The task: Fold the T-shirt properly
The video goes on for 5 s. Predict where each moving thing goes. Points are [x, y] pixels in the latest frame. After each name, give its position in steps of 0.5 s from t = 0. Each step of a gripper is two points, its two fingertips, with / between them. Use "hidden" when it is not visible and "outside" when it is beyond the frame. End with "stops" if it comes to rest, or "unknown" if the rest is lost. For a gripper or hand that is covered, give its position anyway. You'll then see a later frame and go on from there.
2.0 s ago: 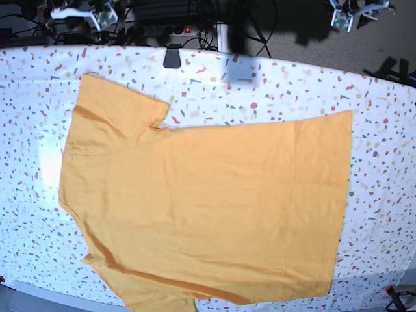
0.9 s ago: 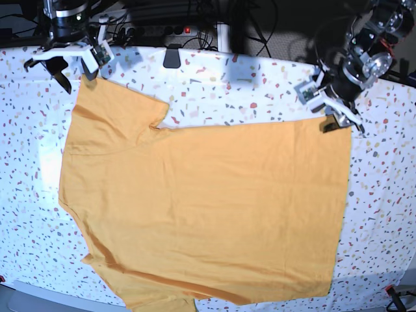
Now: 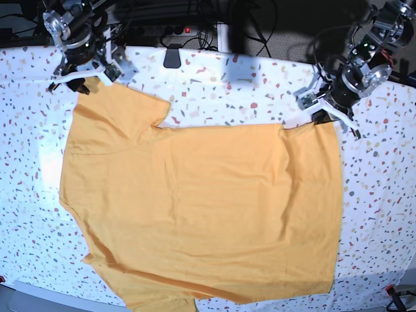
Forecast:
orange T-shirt: [196, 202] [196, 203] [196, 203] [196, 203] [196, 203] [196, 203] [197, 205] [199, 207] [202, 212] [203, 228] [211, 239]
robot's left gripper: [316, 123]/[316, 123] [316, 124]/[316, 123] [316, 124]/[316, 123] [318, 127]/[318, 127] [318, 128]/[318, 127] [318, 128]/[318, 127] [318, 128]/[318, 127] [318, 128]/[318, 127] [319, 159]/[319, 158] [330, 208]/[330, 208] [340, 227]/[340, 227]
robot's right gripper: [107, 75]/[93, 91] [99, 82]/[90, 93] [96, 99]/[96, 99] [98, 76]/[90, 94] [107, 77]/[99, 101] [105, 92]/[103, 98] [104, 104]/[103, 104] [100, 126]/[100, 126] [107, 175]/[106, 176] [115, 223]/[114, 223] [121, 260]/[121, 261]

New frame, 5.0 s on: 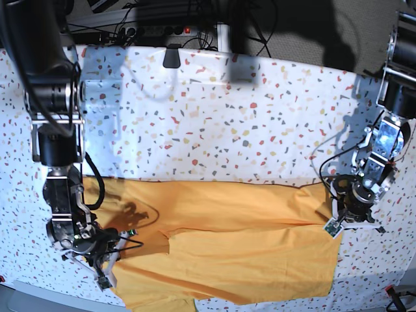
robot's left gripper: [340, 227]/[340, 227] [337, 228]/[337, 227] [333, 222]/[333, 222] [346, 220]/[346, 220] [351, 224]/[351, 223] [344, 225]/[343, 224] [345, 229]/[345, 228] [358, 236]/[350, 229] [350, 235]/[343, 229] [352, 232]/[344, 227] [337, 225]/[327, 224]
robot's right gripper: [121, 260]/[121, 261] [129, 253]/[128, 254] [129, 252]/[128, 253] [108, 252]/[107, 253] [121, 253]/[120, 253] [126, 252]/[125, 253] [126, 252]/[126, 253] [126, 252]/[126, 253] [133, 263]/[124, 268] [152, 285]/[134, 291] [130, 233]/[113, 236]

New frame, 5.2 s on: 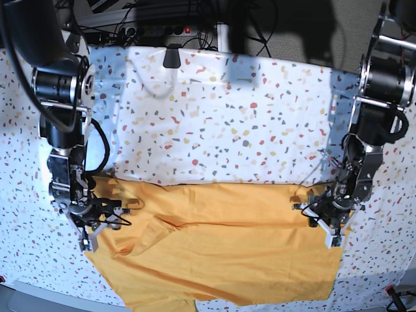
orange T-shirt: [214, 240] [214, 238] [222, 218] [222, 195] [209, 173] [198, 155] [194, 152] [188, 148] [182, 143] [177, 138] [176, 139]
robot's left gripper: [322, 222]/[312, 222] [321, 200]/[311, 199] [347, 175]/[338, 173] [333, 144]/[325, 139] [325, 127]/[316, 122] [330, 117]/[321, 111] [330, 116]/[321, 110] [334, 120]/[324, 114] [334, 120]/[324, 114] [311, 108]/[302, 102] [318, 107]/[309, 102]
robot's right gripper: [121, 233]/[104, 233] [130, 206]/[114, 208] [148, 178]/[131, 184] [155, 126]/[137, 136] [106, 102]/[89, 111] [90, 85]/[73, 94] [86, 83]/[69, 92] [80, 83]/[63, 93] [76, 71]/[59, 81] [78, 75]/[61, 85] [80, 97]/[62, 107]

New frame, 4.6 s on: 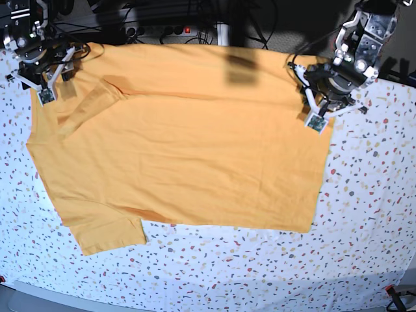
orange T-shirt: [177, 138] [176, 140] [186, 140] [191, 140] stops
robot's left gripper: [316, 108]/[306, 102] [320, 108]/[310, 103] [335, 109]/[326, 103] [344, 120]/[335, 115] [343, 166]/[333, 161] [338, 252]/[326, 247] [366, 296]/[355, 294] [342, 263]/[331, 263] [337, 216]/[324, 217] [323, 212]/[309, 213] [318, 220]/[304, 220]
robot's right gripper: [78, 79]/[60, 89] [81, 101]/[63, 112] [87, 107]/[68, 119] [87, 108]/[67, 119] [90, 125]/[70, 136] [119, 162]/[97, 167] [141, 170]/[118, 174] [150, 160]/[128, 164] [154, 159]/[132, 164] stops

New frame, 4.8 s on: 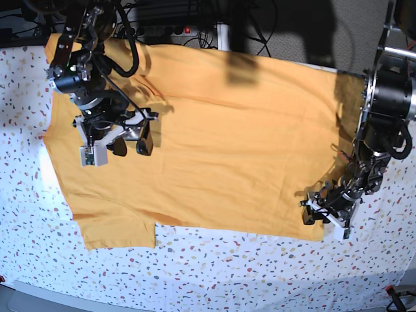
robot's left gripper: [319, 220]/[305, 221] [317, 212]/[303, 212] [318, 218]/[304, 217] [322, 212]/[308, 212] [323, 211]/[309, 211] [322, 213]/[308, 215] [317, 218]/[316, 218] stops
robot's right gripper: [154, 159]/[132, 163] [154, 159]/[132, 163] [154, 159]/[132, 163] [154, 159]/[132, 163] [154, 158]/[133, 162] [155, 157]/[133, 161] [154, 159]/[132, 163] [123, 197]/[100, 199] [83, 199]/[66, 196] [67, 185]/[52, 181] [82, 190]/[67, 188]

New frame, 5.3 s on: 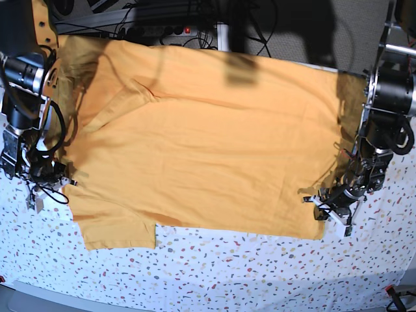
orange T-shirt: [194, 140] [194, 140] [196, 139] [198, 138] [195, 126] [192, 117] [191, 114] [190, 111] [190, 107] stops
robot's left gripper: [316, 217]/[316, 217] [316, 214]/[316, 214] [317, 214]/[316, 214] [328, 228]/[327, 228] [328, 209]/[328, 209] [333, 203]/[333, 203] [322, 186]/[322, 186] [331, 189]/[330, 188] [328, 180]/[327, 180] [328, 176]/[328, 175] [338, 158]/[328, 154]
robot's right gripper: [75, 188]/[74, 188] [78, 188]/[78, 188] [77, 177]/[76, 177] [75, 182]/[74, 182] [50, 168]/[49, 169] [35, 159]/[35, 160] [56, 122]/[55, 123] [42, 122]/[41, 122] [42, 121]/[41, 121] [44, 108]/[43, 108] [52, 108]/[35, 108]

